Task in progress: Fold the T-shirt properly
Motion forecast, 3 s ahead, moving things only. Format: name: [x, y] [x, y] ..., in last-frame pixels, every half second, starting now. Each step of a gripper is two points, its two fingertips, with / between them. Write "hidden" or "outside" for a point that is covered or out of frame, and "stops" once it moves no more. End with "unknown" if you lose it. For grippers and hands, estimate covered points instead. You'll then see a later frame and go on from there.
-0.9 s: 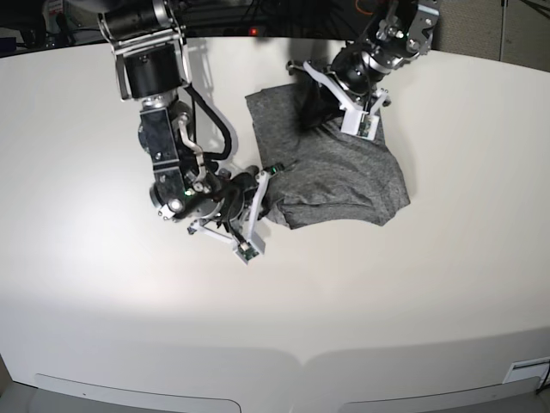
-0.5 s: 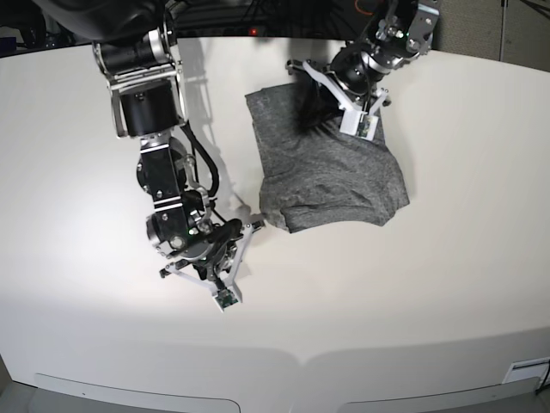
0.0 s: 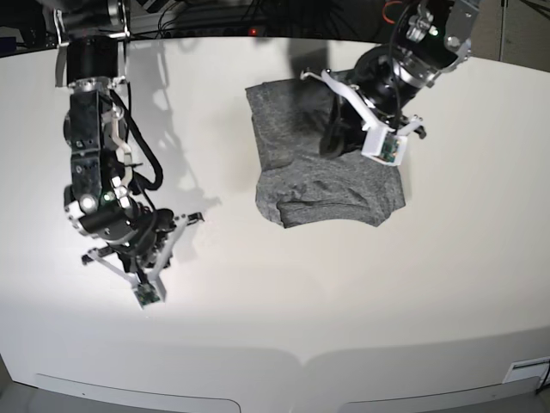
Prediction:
robot's left gripper: [321, 151]/[321, 151] [427, 138]/[427, 138] [497, 60]/[497, 60] outside outside [443, 7]/[443, 7] outside
robot's right gripper: [173, 276]/[172, 276] [107, 158]/[107, 158] [104, 59]/[103, 60] outside outside outside [187, 17]/[187, 17]

